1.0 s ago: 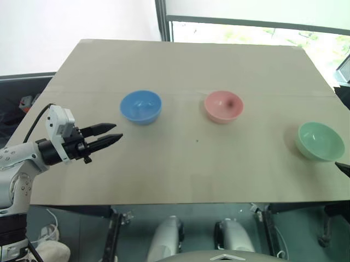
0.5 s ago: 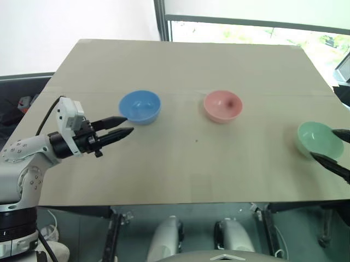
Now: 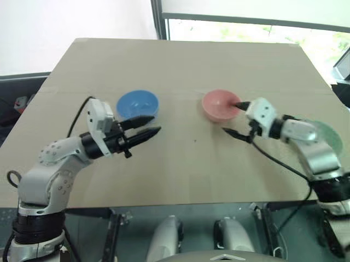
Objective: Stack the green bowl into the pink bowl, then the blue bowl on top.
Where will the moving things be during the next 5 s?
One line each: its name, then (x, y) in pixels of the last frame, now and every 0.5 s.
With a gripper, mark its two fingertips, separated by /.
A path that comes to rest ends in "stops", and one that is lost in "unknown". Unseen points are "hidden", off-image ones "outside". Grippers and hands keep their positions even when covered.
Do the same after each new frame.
pink bowl: (223, 106) (223, 106) (224, 103) (218, 126) (221, 133) (216, 132) (216, 132) (218, 128) (215, 128) (219, 129) (223, 131)
green bowl: (319, 141) (319, 141) (318, 139) (317, 139) (319, 141) (304, 132) (248, 105) (218, 124) (209, 130) (217, 129) (224, 129)
blue bowl: (138, 107) (138, 107) (136, 107) (136, 108) (140, 106) (136, 108) (136, 108) (140, 106) (130, 100) (171, 97) (224, 94)
left gripper: (155, 117)/(161, 127) (159, 121)/(166, 132) (156, 120)/(164, 131) (158, 123)/(166, 134) (165, 125)/(171, 137) (177, 135)/(178, 152) (171, 120)/(176, 133) (140, 113)/(148, 116) (137, 112)/(142, 115) (171, 114)/(174, 117) (214, 116)/(215, 120)
right gripper: (221, 128)/(232, 104) (211, 128)/(219, 106) (212, 121)/(217, 114) (207, 152)/(209, 139) (243, 138)/(252, 123) (276, 142)/(287, 138) (229, 123)/(237, 119) (204, 126)/(213, 110) (196, 119)/(206, 101) (221, 123)/(233, 107) (253, 128)/(268, 114)

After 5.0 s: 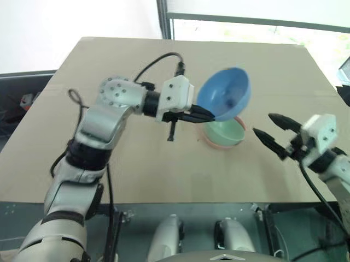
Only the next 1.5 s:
blue bowl: (224, 94) (227, 105) (228, 120) (227, 122)
left gripper: (214, 116)/(215, 120) (215, 121)/(215, 125) (197, 122)/(196, 132) (162, 121)/(168, 134)
right gripper: (253, 128)/(268, 114) (278, 143)/(305, 123) (283, 154)/(310, 131) (270, 160)/(288, 139)

